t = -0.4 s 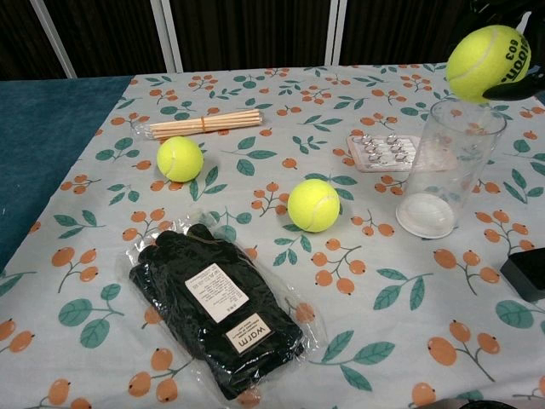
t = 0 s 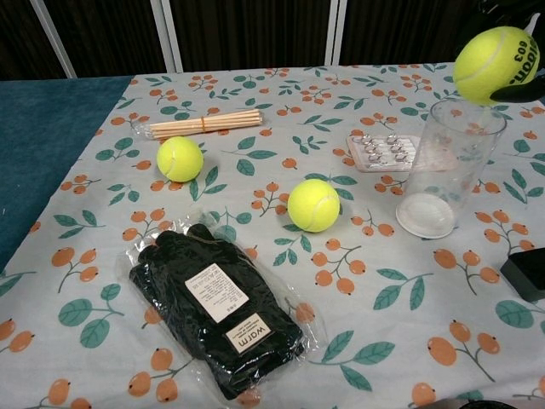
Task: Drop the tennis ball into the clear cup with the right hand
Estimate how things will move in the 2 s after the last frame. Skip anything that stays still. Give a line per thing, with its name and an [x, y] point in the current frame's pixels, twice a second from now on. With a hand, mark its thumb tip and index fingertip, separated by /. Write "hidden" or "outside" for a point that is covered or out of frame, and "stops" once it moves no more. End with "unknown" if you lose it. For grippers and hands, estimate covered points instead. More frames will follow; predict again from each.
yellow tennis ball with black lettering: [496, 66] [494, 64] [461, 115] [426, 200] [429, 201]
black right robot hand: [491, 97]/[462, 47] [490, 95]/[460, 45] [485, 116]/[445, 44] [491, 111]/[451, 26] outside

